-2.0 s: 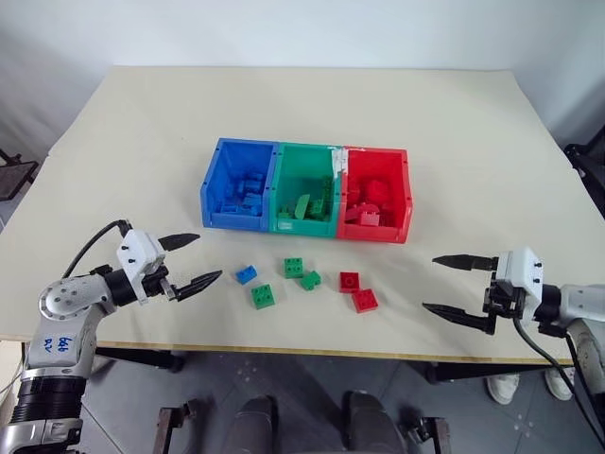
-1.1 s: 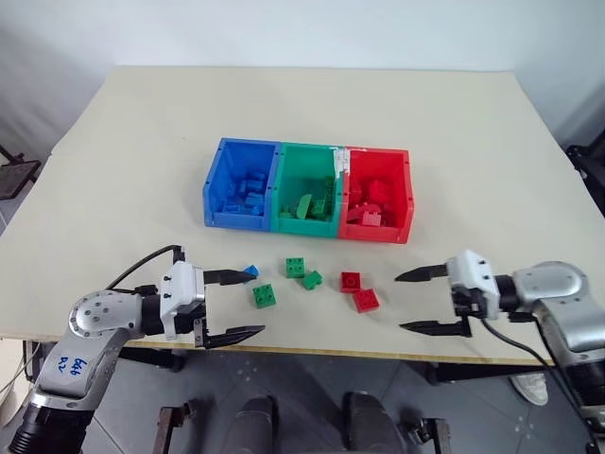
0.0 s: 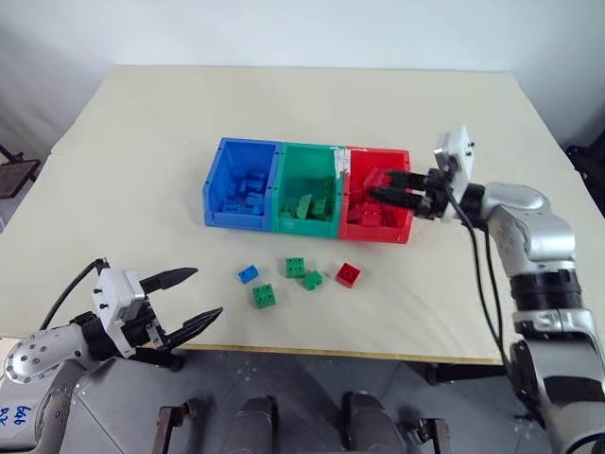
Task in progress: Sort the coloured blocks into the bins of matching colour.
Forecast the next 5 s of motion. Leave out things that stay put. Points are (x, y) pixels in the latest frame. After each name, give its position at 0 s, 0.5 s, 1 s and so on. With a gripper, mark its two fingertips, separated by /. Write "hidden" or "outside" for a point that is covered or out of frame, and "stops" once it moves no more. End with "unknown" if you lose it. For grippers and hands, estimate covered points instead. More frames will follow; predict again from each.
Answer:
red square block: (376, 181) (372, 193) stops
red square block: (348, 275) (350, 276) (351, 276) (351, 276) (356, 251) (374, 165) (389, 191) (394, 192) stops
left gripper: (199, 270)/(223, 308) (195, 265)/(221, 303) (209, 270)/(232, 311) (223, 277)/(241, 321) (210, 277)/(233, 320) (190, 253)/(220, 292) (172, 255)/(203, 289) (184, 252)/(208, 286) (289, 259)/(295, 301) (306, 271)/(311, 300) (320, 282)/(322, 299)
right gripper: (382, 173)/(368, 192) (379, 171)/(361, 203) (370, 222)/(363, 260) (347, 260)/(346, 301) (344, 242)/(341, 262) (368, 151)/(355, 174) (393, 182)/(376, 217) (417, 272)/(412, 320) (425, 265)/(412, 312) (420, 269)/(407, 316) (418, 269)/(404, 317)

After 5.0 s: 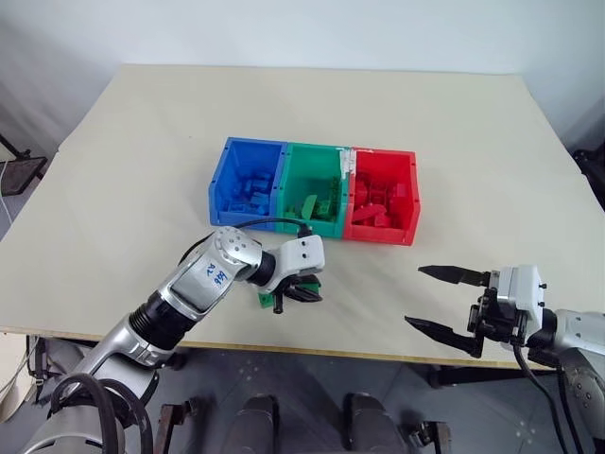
small green block: (310, 288) (325, 220) (326, 205) (327, 206) (327, 207) (323, 208) (320, 208) (324, 208) (325, 208) (320, 208) hidden
green square block: hidden (289, 276) (289, 276) (289, 276) (289, 276) (286, 276) (285, 276) (302, 249) (317, 210) stops
green square block: (268, 296) (272, 294) (272, 294) (272, 294) (272, 294) (270, 295) (268, 294) (264, 287) stops
left gripper: (320, 282)/(322, 299) (340, 214)/(346, 230) (320, 156)/(334, 172) (295, 191)/(308, 217) (270, 225)/(282, 261) (273, 245)/(282, 285) (289, 262)/(295, 296) (303, 238)/(310, 260) (314, 181)/(328, 200) (268, 176)/(291, 213) (182, 250)/(203, 289)
right gripper: (418, 269)/(404, 317) (440, 256)/(416, 299) (475, 229)/(436, 262) (446, 239)/(419, 277) (418, 249)/(402, 292) (402, 258)/(392, 303) (403, 264)/(390, 308) (422, 251)/(401, 293) (450, 238)/(419, 274) (429, 234)/(404, 274) (389, 249)/(382, 297)

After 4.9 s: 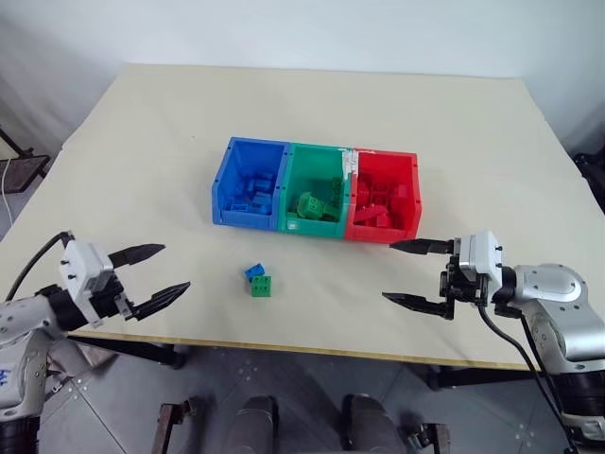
green square block: (261, 286) (261, 286) (259, 288) (259, 289) (301, 166) (323, 188) (326, 188) (329, 187) (326, 186) stops
small blue block: (254, 272) (255, 272) hidden hidden (256, 270) (251, 271) (253, 270) (254, 270) (252, 268) (246, 206) (246, 194)
left gripper: (165, 246)/(191, 283) (249, 266)/(252, 314) (260, 275)/(262, 308) (271, 281)/(272, 303) (302, 152)/(319, 174) (305, 145)/(329, 180) (237, 206)/(260, 243) (202, 253)/(222, 292) (241, 261)/(248, 279) (240, 206)/(250, 216) (218, 207)/(235, 225)
right gripper: (389, 246)/(381, 294) (392, 259)/(388, 307) (395, 261)/(389, 308) (398, 262)/(389, 309) (452, 248)/(421, 281) (441, 238)/(409, 274) (404, 240)/(388, 283) (379, 245)/(376, 293) (392, 257)/(385, 303) (410, 243)/(390, 285) (411, 232)/(388, 273)

